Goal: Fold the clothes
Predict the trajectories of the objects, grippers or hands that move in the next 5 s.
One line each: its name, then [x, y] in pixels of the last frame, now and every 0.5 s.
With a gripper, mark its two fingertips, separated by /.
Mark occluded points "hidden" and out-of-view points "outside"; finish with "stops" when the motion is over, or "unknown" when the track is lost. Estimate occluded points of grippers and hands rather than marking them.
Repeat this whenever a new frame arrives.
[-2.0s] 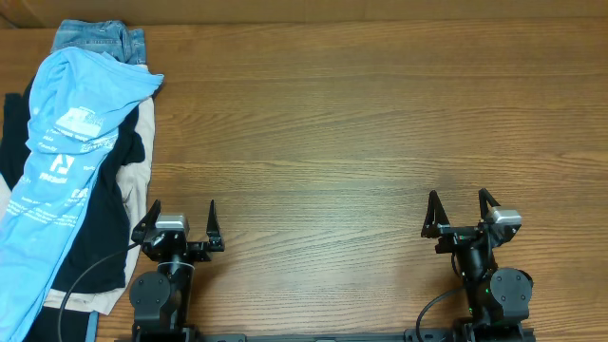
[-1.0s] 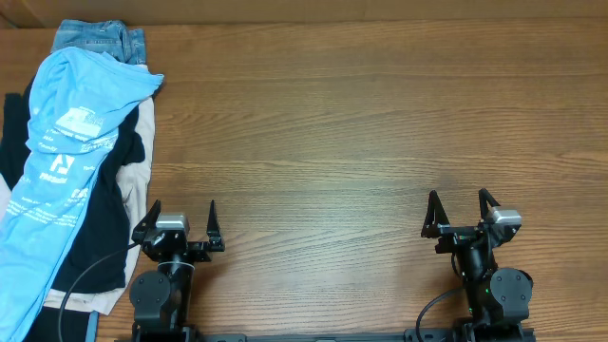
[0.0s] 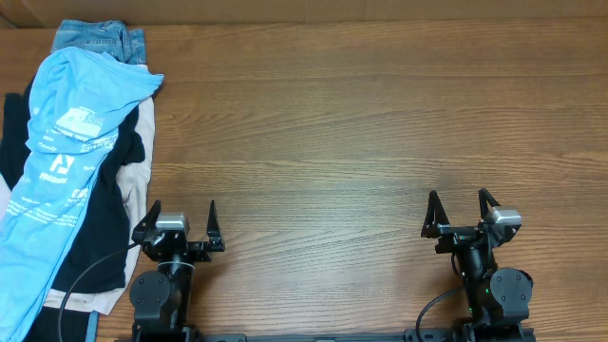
robot's left gripper: [161, 203]/[212, 203] [161, 203]/[212, 203] [161, 203]/[212, 203] [161, 203]/[212, 203] [161, 203]/[212, 203] [161, 203]/[212, 203] [169, 198]/[219, 202] [156, 184]/[214, 193] [172, 143]/[225, 153] [192, 136]/[237, 139] [205, 139]/[247, 143]
robot's right gripper: [432, 194]/[479, 191] [432, 194]/[479, 191] [432, 194]/[479, 191] [432, 194]/[479, 191] [432, 194]/[479, 191] [432, 194]/[479, 191] [430, 192]/[478, 184] [438, 187]/[493, 170] [434, 141]/[488, 126] [409, 118]/[455, 110] [403, 124]/[446, 118]

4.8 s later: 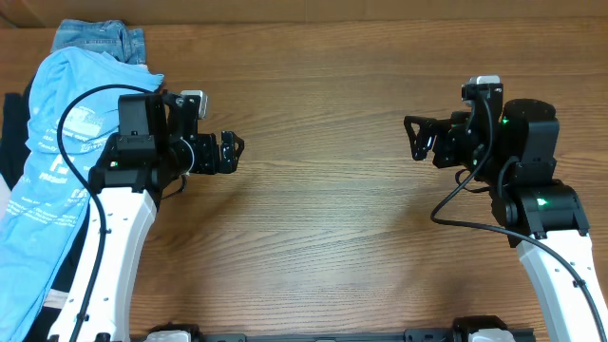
robot's left gripper: [199, 143]/[242, 144] [193, 128]/[238, 128] [147, 87]/[197, 84] [129, 91]/[175, 88] [132, 76]/[175, 79] [141, 86]/[179, 90] [143, 83]/[158, 84] [130, 86]/[166, 88] [120, 88]/[155, 91] [130, 88]/[138, 89] [139, 59]/[139, 59]
robot's right gripper: [405, 123]/[449, 117] [402, 126]/[445, 120] [401, 132]/[444, 127] [400, 135]/[442, 130] [397, 134]/[438, 131] [397, 134]/[438, 130] [397, 132]/[438, 128] [397, 131]/[438, 127] [397, 129]/[438, 125] stops

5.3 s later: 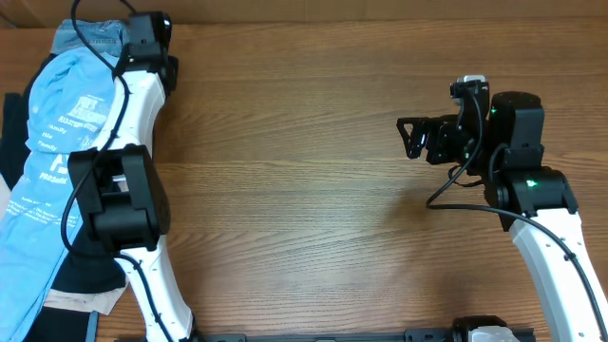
light blue printed t-shirt: [64, 167] [190, 143] [342, 104] [310, 121] [311, 119] [309, 119] [307, 119] [310, 118] [319, 119] [338, 135] [349, 152]
robot's left gripper: [148, 68]/[148, 68] outside outside outside outside outside outside outside [274, 5]/[275, 6] [281, 57]/[289, 60] [302, 73]/[319, 80]
robot's right gripper: [399, 123]/[439, 118] [436, 103]/[489, 98] [456, 119]/[515, 113] [403, 110]/[441, 93] [377, 118]/[396, 89] [371, 125]/[386, 97] [354, 137]/[363, 111] [349, 122]/[349, 121] [421, 74]/[421, 74] [443, 93]/[443, 93] [447, 97]/[447, 97]

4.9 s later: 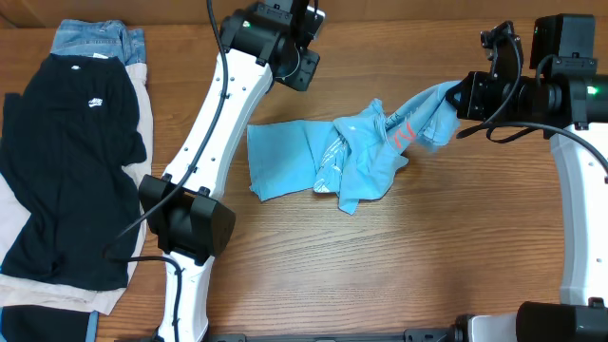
light blue printed t-shirt: [349, 152] [349, 152] [349, 152] [350, 149] [351, 145] [349, 141] [345, 120] [387, 131] [450, 157] stops
robot's left gripper: [290, 68]/[305, 75] [380, 100]/[400, 112] [370, 124]/[403, 131] [370, 127]/[401, 129] [389, 125]/[389, 125] [361, 117]/[361, 117] [292, 68]/[292, 68] [207, 29]/[207, 29] [217, 28]/[231, 31] [339, 73]/[360, 90] [382, 100]/[402, 122]
robot's right gripper: [447, 97]/[447, 97] [448, 98]/[448, 98] [448, 98]/[448, 98] [448, 98]/[449, 98] [449, 96]/[449, 96] [450, 96]/[451, 96] [462, 95]/[462, 95] [516, 71]/[516, 71] [540, 67]/[540, 67] [539, 69]/[540, 69] [537, 76]/[537, 76]

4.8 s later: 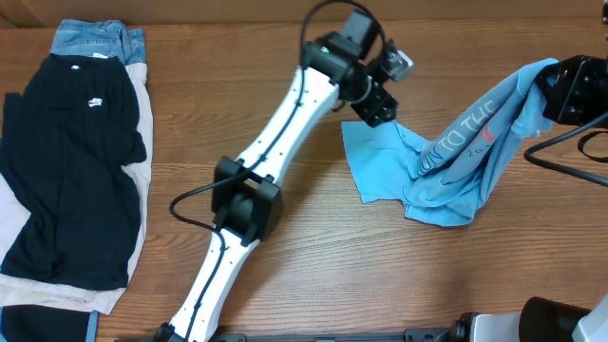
light blue printed t-shirt: [449, 160] [449, 160] [449, 160] [449, 156] [442, 143] [400, 96] [371, 110] [371, 162] [383, 162] [383, 93] [361, 25]
robot's left gripper: [376, 97]/[395, 116] [382, 101]/[402, 127] [402, 116]/[417, 147] [411, 130]/[415, 144] [381, 119]/[381, 119] outside outside [123, 66]/[124, 66] [229, 27]/[230, 27] outside outside
robot's right gripper: [537, 76]/[537, 76] [537, 76]/[537, 76] [537, 76]/[537, 76] [537, 76]/[537, 76] [540, 68]/[540, 68] [547, 51]/[548, 51] outside outside [583, 67]/[584, 67] outside outside

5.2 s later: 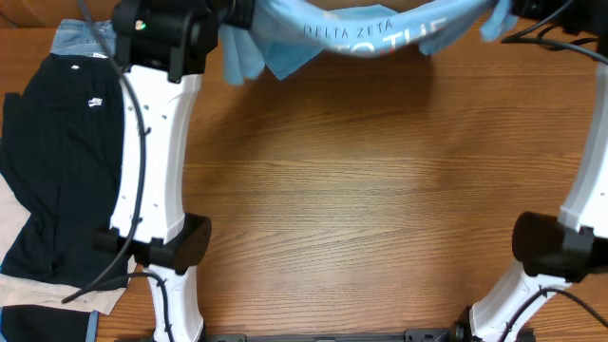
light blue printed t-shirt: [351, 30] [356, 68] [366, 76] [382, 116] [380, 126] [378, 136] stops
robot's left gripper: outside [252, 58]/[253, 58] [270, 73]/[270, 73] [290, 132]/[291, 132] [299, 196]/[327, 210] [299, 163]/[332, 177] [254, 116]/[287, 122] stops
robot's right gripper: outside [494, 42]/[494, 42] [518, 73]/[519, 73] [503, 139]/[503, 140] [486, 158]/[491, 160] [482, 141]/[495, 146] [431, 159]/[444, 163] [406, 161]/[429, 168] [409, 159]/[428, 166] [411, 163]/[426, 168] [425, 184]/[425, 184]

